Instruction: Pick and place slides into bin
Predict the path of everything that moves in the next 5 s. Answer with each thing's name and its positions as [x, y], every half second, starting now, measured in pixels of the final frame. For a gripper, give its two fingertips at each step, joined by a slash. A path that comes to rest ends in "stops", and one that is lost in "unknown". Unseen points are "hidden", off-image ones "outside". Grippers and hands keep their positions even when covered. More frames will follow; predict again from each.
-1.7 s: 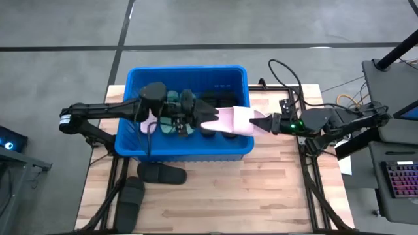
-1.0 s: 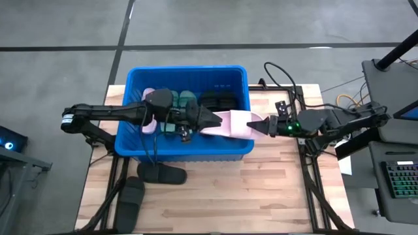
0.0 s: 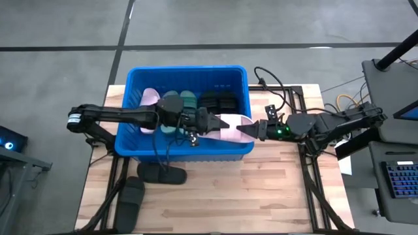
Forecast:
pink slide: [223, 127] [223, 125] [223, 122] [219, 112] [209, 98] [182, 86] [164, 99] [157, 107] [151, 108] [149, 108] [148, 107]
robot's left gripper: [229, 126]/[227, 128] [231, 122]/[231, 122] [230, 117]/[230, 117] [223, 105]/[223, 105] [209, 86]/[209, 86] [182, 73]/[182, 73] [162, 80]/[162, 80] [157, 95]/[157, 95] [152, 97]/[152, 97] [147, 96]/[147, 96] [147, 97]/[147, 97]
robot's right gripper: [237, 127]/[237, 127] [237, 126]/[237, 126] [238, 121]/[239, 121] [240, 110]/[242, 110] [246, 101]/[248, 100] [249, 99]/[251, 97] stops

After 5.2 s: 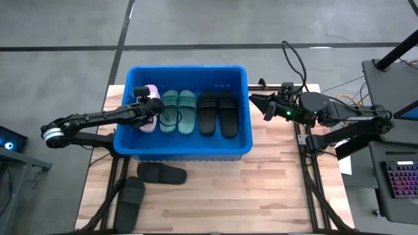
robot's left gripper: [148, 97]/[148, 97] [148, 94]/[149, 99] [147, 94]/[149, 102] [147, 96]/[148, 105] [146, 93]/[148, 102] [142, 98]/[143, 106] [147, 100]/[148, 110] [150, 100]/[151, 109] [160, 108]/[162, 116] [162, 120]/[158, 125] [154, 107]/[148, 113]

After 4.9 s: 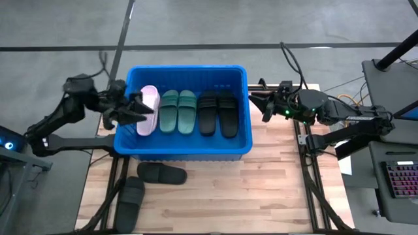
black slide: [162, 174] [162, 174] [162, 174] [162, 174] [162, 174] [162, 174] [164, 174] [167, 176] [168, 177] [166, 179] [171, 181]
robot's left gripper: [155, 112]/[148, 118] [171, 89]/[171, 96] [182, 106]/[186, 115] [167, 136]/[174, 142] [166, 159]/[174, 166] [162, 170]/[171, 177] [152, 182]/[161, 186] [154, 184]/[164, 186] [155, 184]/[164, 184] [152, 181]/[160, 181] [159, 181]/[159, 181]

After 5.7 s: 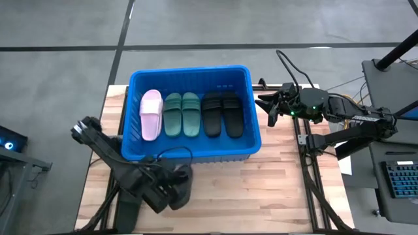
black slide: [180, 185] [197, 173] [205, 172] [208, 175] [211, 173] [218, 168] [222, 160] [222, 155] [224, 149] [226, 137] [217, 120]
robot's left gripper: [173, 174]/[173, 174] [194, 156]/[194, 156] [205, 150]/[205, 150] [209, 153]/[209, 153] [216, 154]/[216, 154] [222, 148]/[222, 148] [224, 139]/[224, 139] [226, 136]/[226, 136] [225, 127]/[225, 134] [204, 106]/[203, 121] [180, 94]/[179, 106]
robot's right gripper: [255, 101]/[257, 97] [254, 102]/[257, 99] [257, 121]/[254, 115] [251, 137]/[245, 122] [247, 144]/[239, 132] [244, 149]/[235, 137] [243, 149]/[234, 138] [237, 143]/[237, 142] [240, 138]/[240, 138] [242, 125]/[242, 125] [226, 110]/[226, 110]

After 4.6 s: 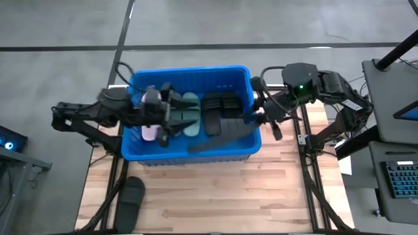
black slide: [226, 134] [215, 117] [209, 112] [209, 111] [208, 108] [207, 106] [206, 103] [210, 109] [214, 115] [217, 122] [219, 131]
robot's left gripper: [197, 102]/[196, 117] [178, 93]/[178, 105] [181, 96]/[183, 98] [195, 103]/[199, 105] [204, 103]/[208, 107] [208, 103]/[208, 103] [206, 101]/[206, 102] [213, 113]/[213, 113] [228, 124]/[228, 124] [223, 128]/[223, 128] [228, 136]/[228, 136]
robot's right gripper: [239, 121]/[239, 121] [224, 109]/[224, 109] [218, 102]/[218, 102] [217, 102]/[217, 102] [217, 103]/[217, 103] [218, 102]/[218, 102] [223, 93]/[223, 89] [245, 68]/[248, 64] [255, 74]/[258, 71] [258, 73]/[259, 70] [259, 71]/[261, 68]

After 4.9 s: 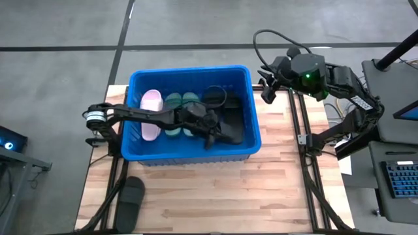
black slide: [217, 130] [223, 134] [225, 137] [224, 144] stops
robot's left gripper: [226, 136]/[226, 136] [233, 139]/[233, 139] [233, 142]/[233, 142] [229, 151]/[230, 152] [229, 148]/[229, 150] [224, 144]/[227, 146] [224, 138]/[230, 140] [227, 136]/[233, 139] [231, 119]/[227, 125] [208, 109]/[199, 117] [176, 121]/[175, 128]
robot's right gripper: [258, 71]/[261, 68] [259, 70]/[261, 67] [261, 66]/[262, 64] [261, 64]/[263, 62] [261, 65]/[263, 61] [261, 65]/[263, 62] [261, 64]/[264, 61] [261, 64]/[264, 61] [265, 59]/[267, 55] [261, 61]/[264, 58] [261, 62]/[263, 59]

